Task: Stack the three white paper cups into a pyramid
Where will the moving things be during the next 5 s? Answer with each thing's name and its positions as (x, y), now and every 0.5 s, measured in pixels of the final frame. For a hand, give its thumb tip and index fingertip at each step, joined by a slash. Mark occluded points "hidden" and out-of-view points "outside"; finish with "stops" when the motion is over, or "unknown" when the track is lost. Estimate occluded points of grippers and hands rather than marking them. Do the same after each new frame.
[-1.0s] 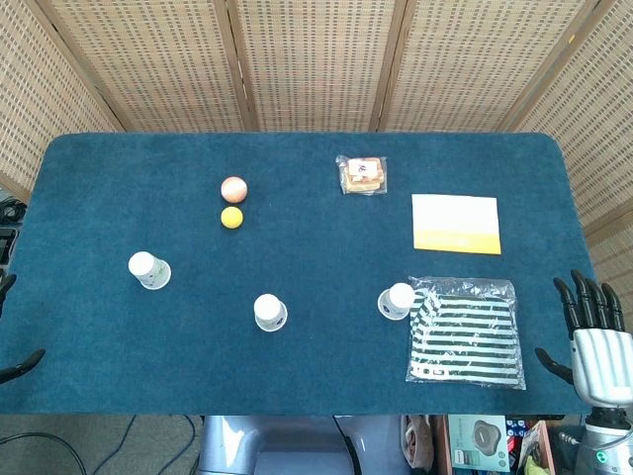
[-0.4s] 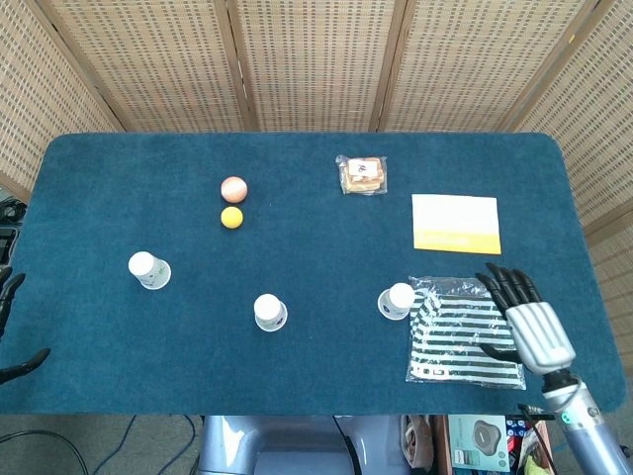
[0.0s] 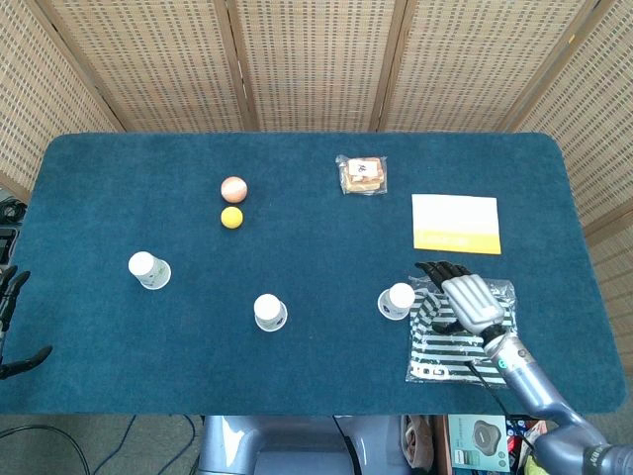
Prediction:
white paper cup: (396, 302) (396, 302) (390, 302) (335, 313) (293, 318) stops
left robot hand: (51, 347)/(29, 272) (46, 345)/(20, 270) (44, 345)/(20, 270) (46, 346)/(22, 271) (46, 346)/(21, 270) (46, 346)/(23, 270) (59, 331)/(42, 255) (97, 306)/(95, 236) (125, 291)/(130, 229) (140, 286)/(144, 245) (146, 280)/(147, 250)
right robot hand: (433, 327)/(416, 264) (407, 319)/(394, 280) (392, 314)/(385, 284) (340, 326)/(326, 298) (295, 333)/(278, 302) (300, 335)/(267, 288) (355, 311)/(320, 256) (444, 318)/(429, 257) (493, 332)/(494, 270) (499, 335)/(502, 274) (502, 333)/(508, 271)

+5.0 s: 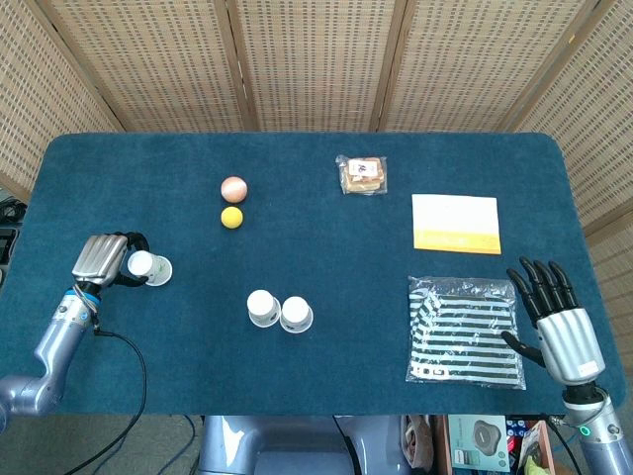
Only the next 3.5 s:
white paper cup: (150, 268) (193, 270) (260, 295) (277, 298) stops
left robot hand: (146, 280)/(147, 250) (184, 285)/(191, 250) (248, 309)/(267, 276) (268, 310)/(285, 280) (274, 315)/(291, 284) (269, 316)/(291, 279) (244, 310)/(273, 242) (157, 291)/(154, 212)
right robot hand: (502, 333)/(508, 271) (511, 332)/(521, 267) (519, 330)/(536, 264) (525, 327)/(545, 261) (529, 327)/(552, 260) stops

